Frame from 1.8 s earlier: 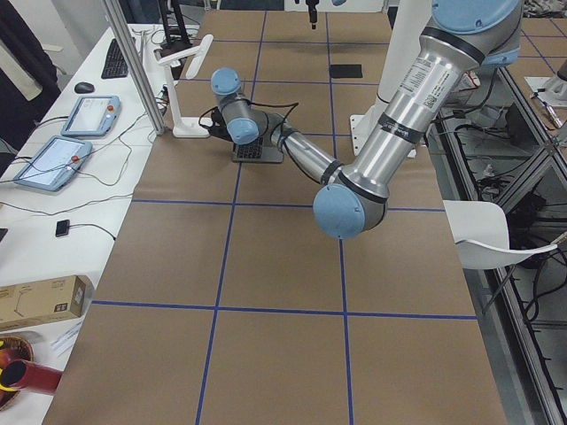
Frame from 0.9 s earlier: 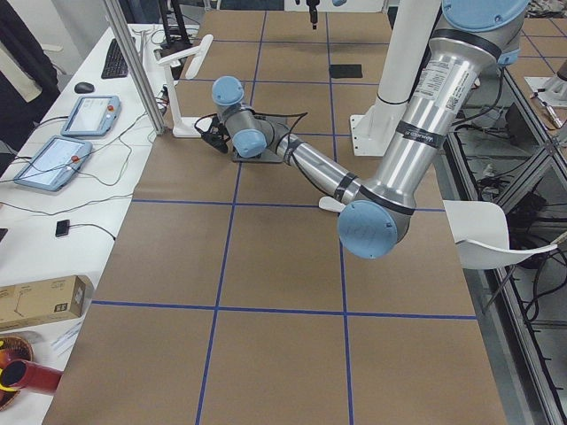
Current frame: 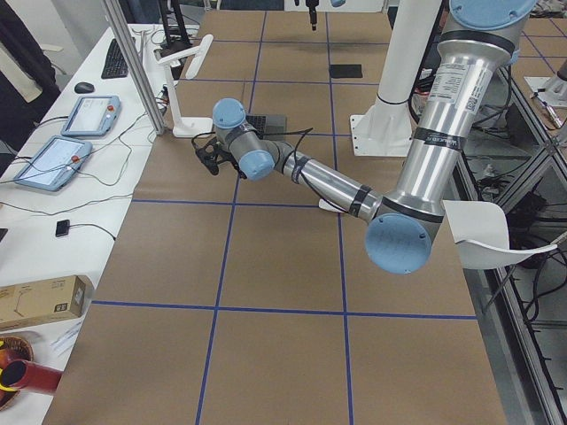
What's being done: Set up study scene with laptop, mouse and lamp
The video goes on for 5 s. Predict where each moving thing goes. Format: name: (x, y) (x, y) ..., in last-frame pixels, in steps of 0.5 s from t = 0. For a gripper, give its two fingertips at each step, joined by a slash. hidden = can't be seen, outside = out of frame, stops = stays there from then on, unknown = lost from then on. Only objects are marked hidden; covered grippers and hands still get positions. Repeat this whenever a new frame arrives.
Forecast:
robot's left gripper: (242, 175)/(226, 157) (242, 214)/(231, 192) (254, 248)/(248, 223) (264, 258)/(260, 232) (273, 254)/(270, 227) (279, 259)/(276, 232) (281, 262)/(280, 236) (281, 262)/(280, 236) (282, 263)/(280, 236) (286, 269)/(285, 243) (287, 271)/(286, 244)
robot's right gripper: (315, 30)/(313, 24) (314, 30)/(313, 24) (313, 31)/(311, 24) (312, 31)/(310, 25) (311, 30)/(309, 24) (315, 30)/(315, 26) (317, 33)/(315, 30) (317, 37)/(315, 36) (319, 40)/(317, 40) (321, 49)/(319, 48) (324, 61)/(322, 59)

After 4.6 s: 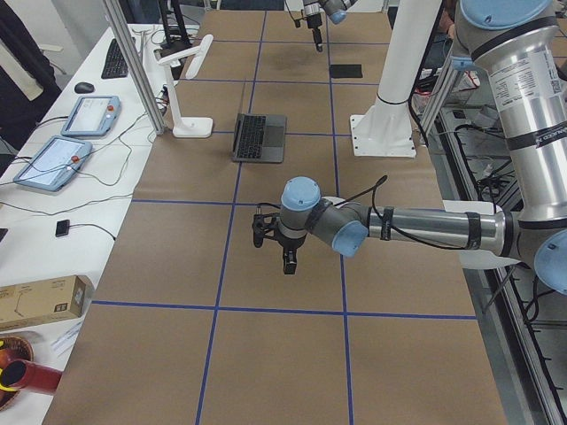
robot's right gripper: (321, 52)/(319, 51) (325, 62)/(323, 59) (330, 63)/(328, 59) (333, 62)/(332, 59) (338, 68)/(336, 64) (340, 71)/(338, 66) (340, 71)/(338, 67) (340, 71)/(340, 70) stops

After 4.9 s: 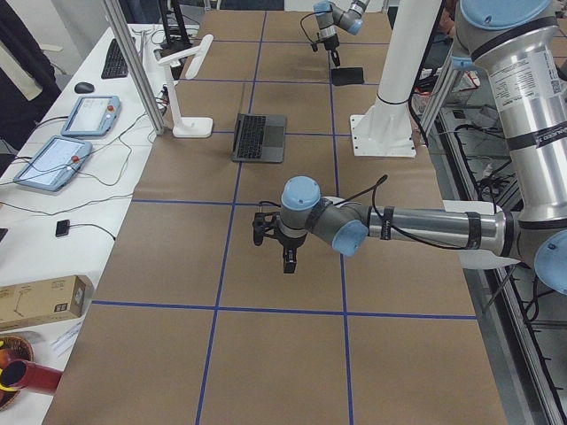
black mouse pad: (347, 76) (342, 78) (336, 80) (330, 82) (323, 83) (315, 83) (309, 82) (304, 82) (299, 83) (295, 81) (291, 85)
robot's right gripper: (340, 73)/(340, 73) (335, 72)/(335, 72) (330, 75)/(330, 75) (322, 75)/(322, 75) (315, 76)/(315, 76) (308, 76)/(308, 76) (303, 75)/(303, 75) (297, 77)/(297, 76) (293, 77)/(293, 77) (289, 75)/(289, 75) (284, 72)/(284, 72)

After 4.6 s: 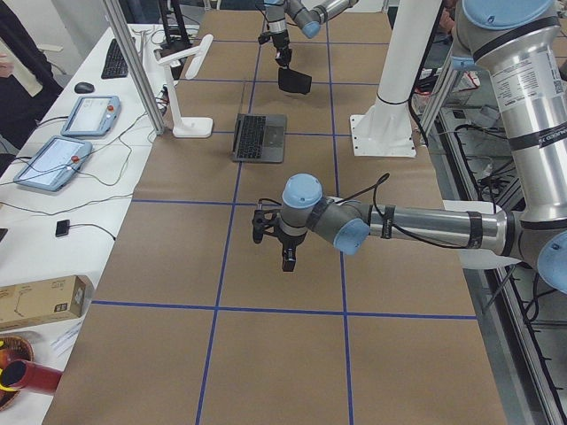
black mouse pad: (294, 81) (290, 87) (285, 93) stops
robot's left gripper: (285, 267)/(286, 240) (285, 267)/(285, 240) (285, 266)/(285, 239) (285, 266)/(285, 239) (284, 265)/(285, 238) (285, 266)/(285, 239) (285, 266)/(285, 239) (286, 258)/(286, 231) (287, 248)/(288, 221) (283, 232)/(283, 206) (288, 217)/(288, 194)
robot's right gripper: (288, 75)/(288, 74) (284, 71)/(284, 70) (283, 68)/(283, 68) (277, 68)/(283, 64) (275, 68)/(285, 60) (277, 73)/(286, 64) (280, 77)/(288, 67) (282, 74)/(286, 63) (284, 67)/(285, 55) (289, 59)/(287, 48) (294, 55)/(290, 45)

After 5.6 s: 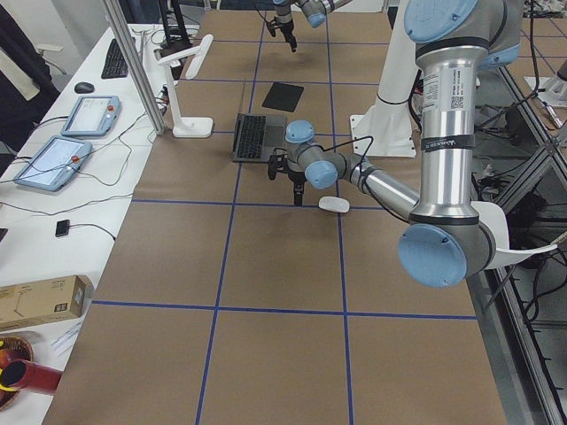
white computer mouse: (334, 205) (334, 205) (334, 205) (334, 205) (334, 205) (334, 205) (334, 202) (334, 195) (334, 189) (331, 171) (328, 153)
robot's left gripper: (298, 205)/(299, 186) (310, 201)/(313, 182) (319, 206)/(323, 189) (327, 210)/(332, 193) (331, 213)/(336, 197) (332, 214)/(337, 199) (334, 211)/(337, 201) (334, 206)/(337, 195) (334, 197)/(337, 186) (330, 171)/(332, 161) (329, 157)/(330, 147)
robot's right gripper: (294, 52)/(288, 43) (292, 46)/(286, 37) (292, 43)/(287, 34) (293, 43)/(287, 34) (293, 43)/(287, 34) (291, 39)/(286, 29) (289, 26)/(284, 17) stops

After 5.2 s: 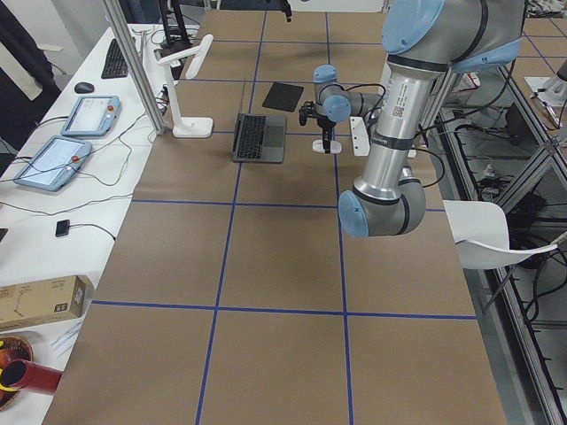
white computer mouse: (327, 147) (324, 135) (319, 122) (314, 109) (308, 99) (303, 91) (298, 84) (295, 86) (293, 88) (290, 93) (288, 98)
robot's left gripper: (328, 153)/(329, 143) (325, 142)/(325, 132) (321, 131)/(321, 121) (315, 118)/(315, 109) (311, 103)/(310, 94) (306, 97)/(304, 87) (300, 90)/(299, 81) (297, 92)/(295, 83) (296, 95)/(294, 86) stops

